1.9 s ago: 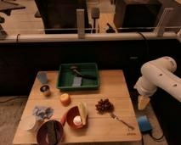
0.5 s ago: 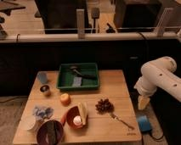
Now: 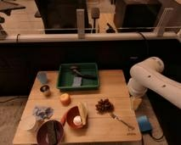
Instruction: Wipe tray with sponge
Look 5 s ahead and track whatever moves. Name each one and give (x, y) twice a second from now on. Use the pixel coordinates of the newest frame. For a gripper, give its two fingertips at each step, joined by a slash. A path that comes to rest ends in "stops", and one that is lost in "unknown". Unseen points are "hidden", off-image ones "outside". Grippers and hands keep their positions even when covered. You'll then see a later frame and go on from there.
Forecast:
robot's right gripper: (133, 107)/(127, 86) (128, 105)/(121, 85) (123, 103)/(116, 83) (115, 100)/(108, 80) (109, 97)/(103, 77) (104, 94)/(99, 75) (101, 92)/(97, 72) (98, 89)/(95, 71) (95, 86)/(93, 71) (92, 80)/(92, 74) (89, 80)/(88, 73)

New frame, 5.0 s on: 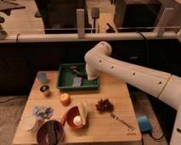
robot's right gripper: (89, 80)/(88, 73) (89, 83)/(81, 68) (89, 82)/(80, 68) (89, 81)/(77, 70) (89, 81)/(75, 74) (88, 82)/(72, 80) (84, 84)/(68, 82) (83, 84)/(67, 82) (81, 82)/(68, 80) (77, 81)/(73, 81) (77, 82)/(77, 82)

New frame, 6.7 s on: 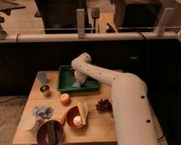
blue sponge: (77, 84) (71, 83) (69, 85) (72, 86) (78, 83) (76, 81) (69, 83) (71, 85) (80, 84) (82, 82) (74, 82)
black-handled dish brush: (82, 75) (81, 74) (81, 75) (81, 75) (80, 75) (79, 73) (78, 73) (79, 74) (79, 75) (79, 75) (73, 74)
robot's right gripper: (80, 81)/(79, 81) (73, 80)/(72, 80) (68, 82)/(67, 82) (73, 84)/(72, 84) (81, 80)/(80, 80) (77, 78)/(77, 78) (69, 80)/(68, 80) (73, 84)/(72, 84) (82, 83)/(81, 83) (86, 80)/(85, 80) (74, 79)/(73, 79)

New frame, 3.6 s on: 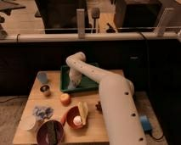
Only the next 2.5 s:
blue sponge: (72, 85) (81, 84) (83, 82) (71, 82) (65, 84) (66, 86)
green tray: (81, 78) (82, 79) (82, 79) (76, 79) (70, 79) (71, 80)
black-handled dish brush: (79, 74) (79, 75) (79, 75) (71, 74) (66, 75) (66, 75)
robot's right gripper: (75, 84)/(74, 84) (84, 83)/(83, 82) (85, 80)/(84, 79) (72, 79)/(71, 79) (66, 82)/(65, 82) (72, 85)/(71, 85)

